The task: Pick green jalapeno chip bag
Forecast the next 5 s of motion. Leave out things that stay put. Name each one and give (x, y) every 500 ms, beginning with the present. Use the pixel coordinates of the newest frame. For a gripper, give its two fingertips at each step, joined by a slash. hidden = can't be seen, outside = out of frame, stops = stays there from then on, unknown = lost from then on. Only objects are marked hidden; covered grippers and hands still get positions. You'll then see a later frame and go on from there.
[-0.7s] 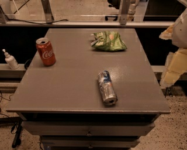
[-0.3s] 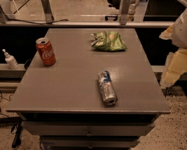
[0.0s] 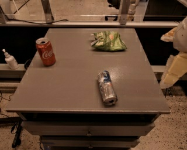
green jalapeno chip bag: (109, 42) (109, 42) (109, 42) (109, 42) (109, 42) (109, 42) (109, 42) (109, 42) (107, 42) (104, 42) (102, 40)
robot gripper with yellow fingers: (162, 86)/(162, 39) (153, 82)/(155, 42) (147, 79)/(151, 42) (139, 74)/(145, 38) (127, 67)/(134, 31) (119, 62)/(129, 31) (112, 57)/(123, 30) (105, 55)/(117, 31) (103, 54)/(113, 35) (102, 52)/(109, 38) (103, 46)/(108, 36)

